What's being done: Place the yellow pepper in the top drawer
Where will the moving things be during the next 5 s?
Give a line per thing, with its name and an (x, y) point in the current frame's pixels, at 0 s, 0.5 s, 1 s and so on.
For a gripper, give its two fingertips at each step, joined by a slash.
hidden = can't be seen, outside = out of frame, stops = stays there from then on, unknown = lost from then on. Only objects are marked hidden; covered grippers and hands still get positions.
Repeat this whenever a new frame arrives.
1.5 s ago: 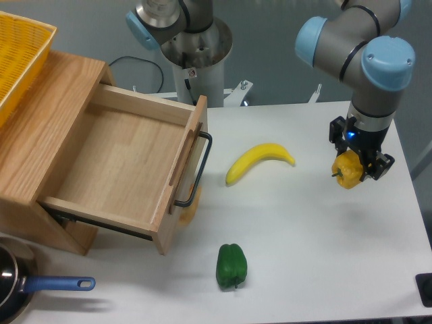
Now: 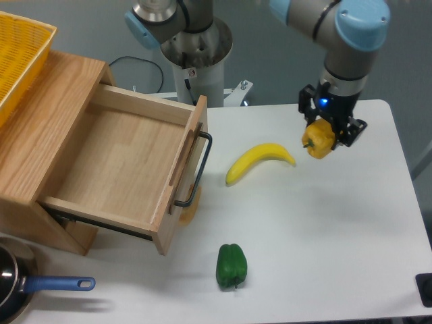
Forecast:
yellow bell pepper: (319, 138) (285, 132) (261, 120) (237, 108) (208, 104) (180, 102) (153, 109) (132, 122) (124, 135) (126, 145) (126, 151)
gripper: (333, 144)/(313, 130) (300, 144)/(278, 131) (270, 131)/(246, 119) (254, 115)/(229, 105) (228, 109)/(203, 100) (192, 108)/(167, 99) (167, 117)/(144, 106) (145, 130)/(121, 119) (138, 145)/(115, 133) (141, 152)/(119, 141) (141, 158)/(119, 147)

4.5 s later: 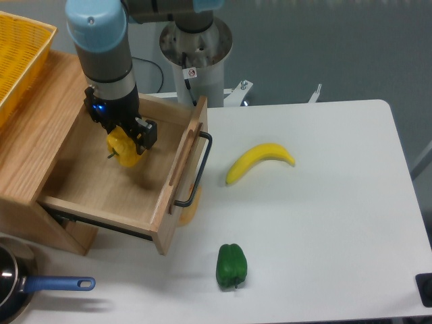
yellow bell pepper: (126, 145) (126, 151) (125, 157) (124, 159) stops
gripper: (141, 152)/(119, 141) (141, 158)/(119, 147) (141, 163)/(119, 152) (140, 167)/(116, 155) (140, 167)/(112, 153) (142, 168)/(112, 153) (136, 156)/(105, 141) (132, 141)/(99, 126) (171, 140)/(135, 126) (240, 137)/(199, 123) (299, 138)/(256, 126)

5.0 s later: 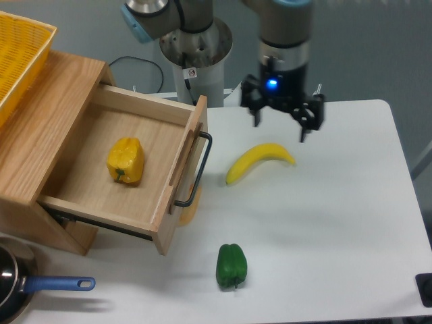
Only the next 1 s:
gripper: (299, 138)/(256, 126) (344, 138)/(311, 117) (348, 154)/(320, 130)

